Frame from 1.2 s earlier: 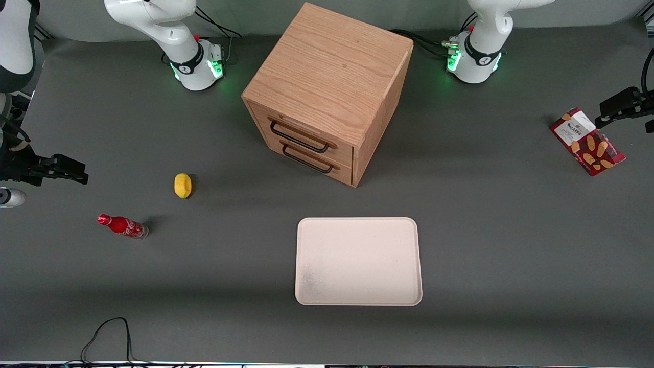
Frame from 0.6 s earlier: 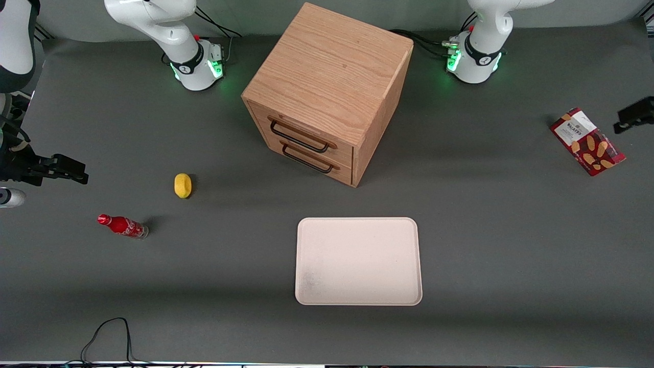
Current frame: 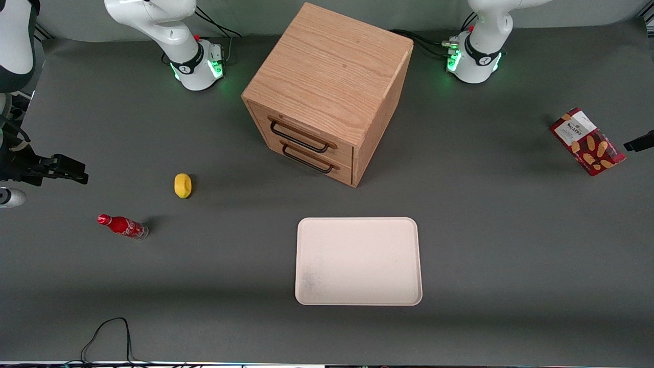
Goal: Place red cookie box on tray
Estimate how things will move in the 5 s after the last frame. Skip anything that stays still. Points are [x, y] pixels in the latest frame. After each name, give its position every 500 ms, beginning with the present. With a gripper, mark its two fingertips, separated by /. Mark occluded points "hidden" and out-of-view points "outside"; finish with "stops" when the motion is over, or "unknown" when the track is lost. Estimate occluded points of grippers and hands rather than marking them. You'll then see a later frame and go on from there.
red cookie box: [588, 142] [588, 142] [588, 142] [592, 151] [600, 165] [582, 182] [513, 208] [447, 234] [408, 252] stops
gripper: [628, 147]/outside [606, 151]/[629, 135] [583, 150]/[602, 135] [581, 141]/[585, 139] [598, 152]/[600, 151] [583, 179]/[585, 179] [512, 201]/[514, 201] [437, 240]/[439, 239] [408, 249]/[409, 249] [403, 252]/[405, 252] [404, 261]/[427, 261]

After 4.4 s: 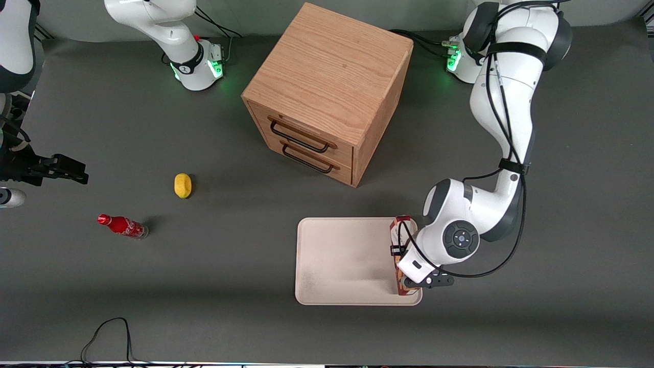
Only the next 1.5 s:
gripper: [403, 252]/[405, 252] [403, 260]/[422, 260] [470, 243]/[508, 239] [553, 165]/[597, 164]

